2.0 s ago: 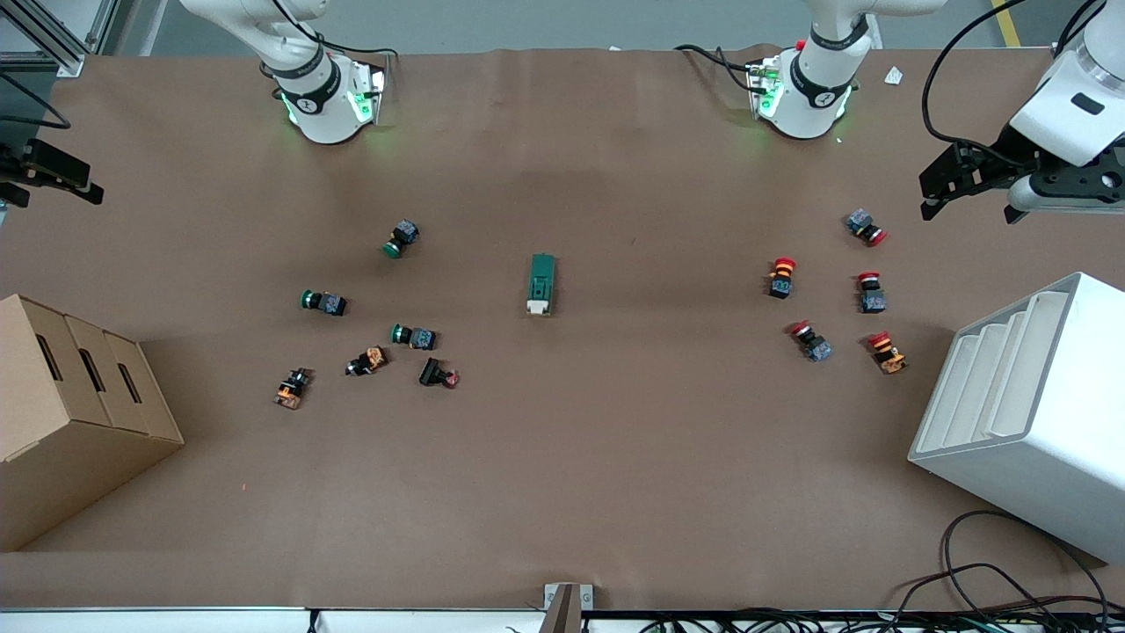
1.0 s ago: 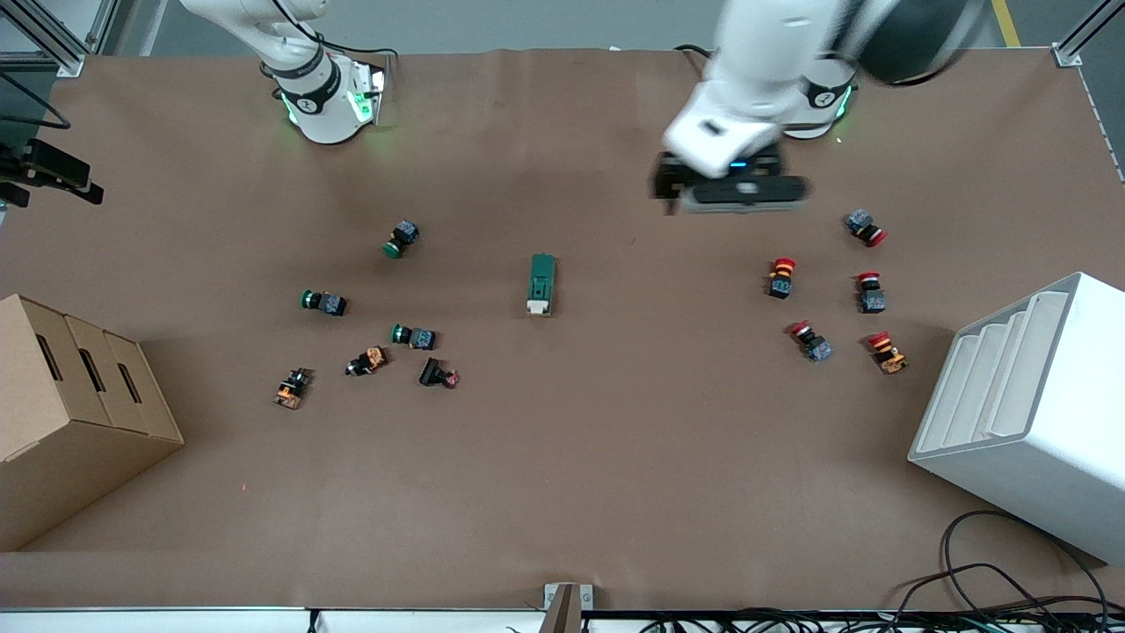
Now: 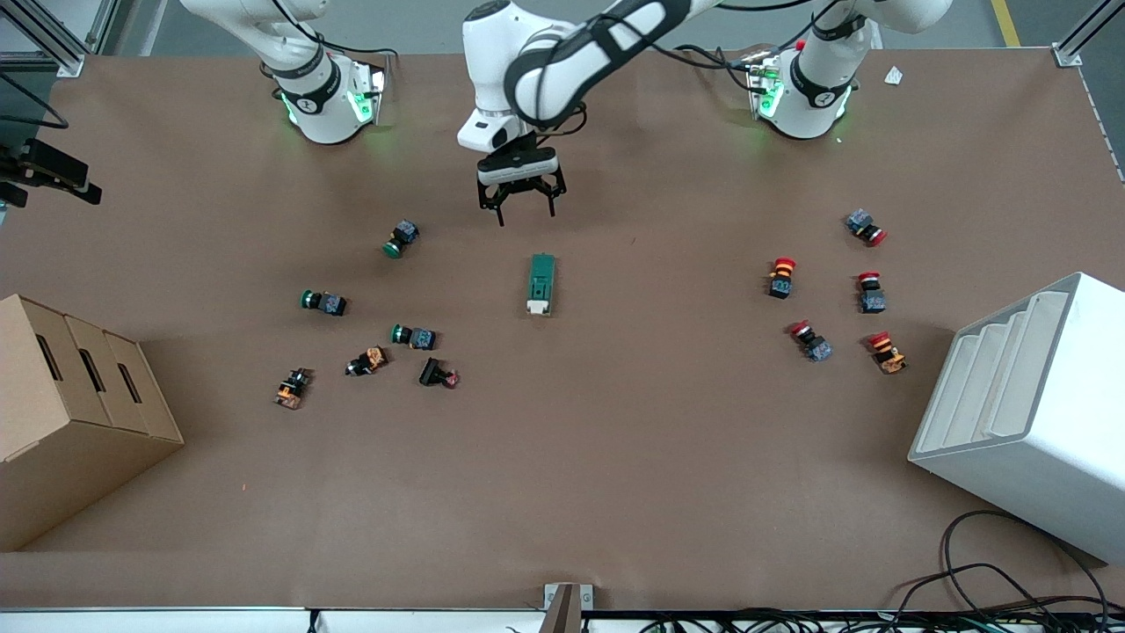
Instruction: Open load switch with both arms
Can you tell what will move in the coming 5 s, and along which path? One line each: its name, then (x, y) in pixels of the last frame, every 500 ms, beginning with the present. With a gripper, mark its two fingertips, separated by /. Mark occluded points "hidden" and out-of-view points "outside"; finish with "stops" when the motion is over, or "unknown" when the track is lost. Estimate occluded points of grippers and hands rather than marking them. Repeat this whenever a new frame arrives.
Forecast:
robot's left gripper: (503, 224)/(550, 215) (507, 253)/(550, 251) (516, 261)/(560, 262) (526, 269)/(569, 270) stops
robot's right gripper: (27, 200)/(97, 197) (33, 217)/(101, 215) (115, 299)/(168, 300) (238, 321)/(283, 340) (391, 314)/(425, 350) (464, 320)/(486, 360) (506, 299)/(525, 340) (501, 264)/(521, 306) (503, 257)/(527, 297) (502, 281)/(526, 320) (508, 274)/(533, 311)

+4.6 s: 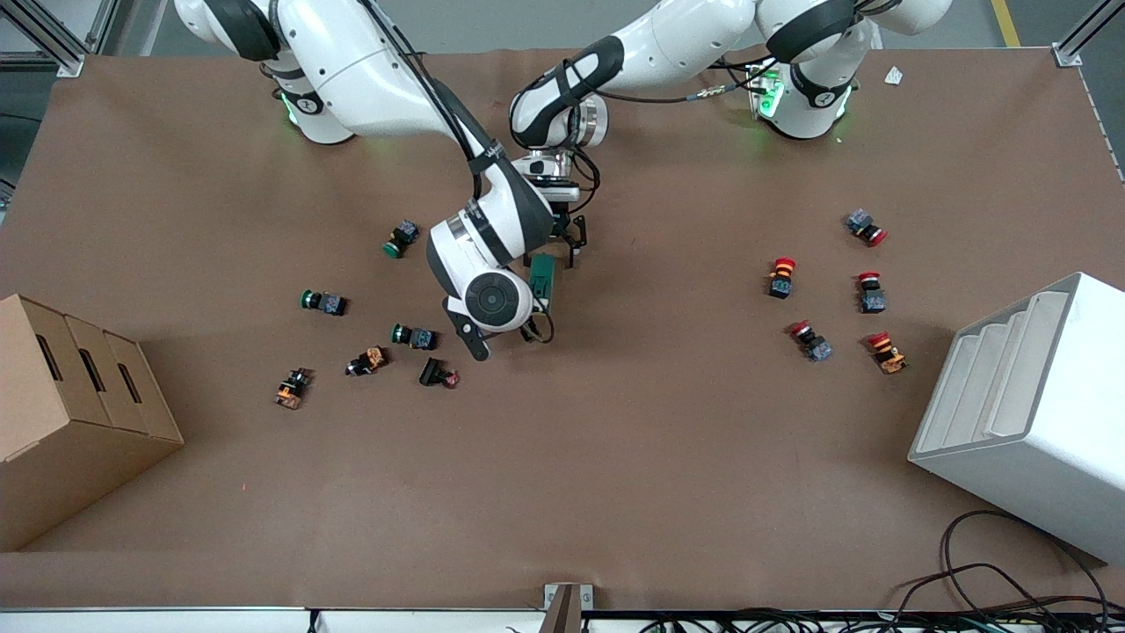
robot's left gripper: (527, 267)/(569, 268) (527, 267)/(569, 268) (527, 267)/(569, 268) (527, 267)/(569, 268) (527, 267)/(569, 269) (527, 267)/(569, 269) (527, 268)/(569, 269) (523, 268)/(568, 265) (516, 257)/(568, 244) (626, 290)/(693, 275) (812, 278)/(893, 275)
robot's right gripper: (504, 284)/(528, 323) (506, 268)/(531, 306) (506, 244)/(533, 281) (508, 223)/(535, 258) (438, 266)/(477, 297) (265, 301)/(322, 314) (97, 299)/(159, 301) (31, 283)/(99, 289) (32, 273)/(101, 275) (37, 203)/(106, 203) (27, 180)/(98, 180)

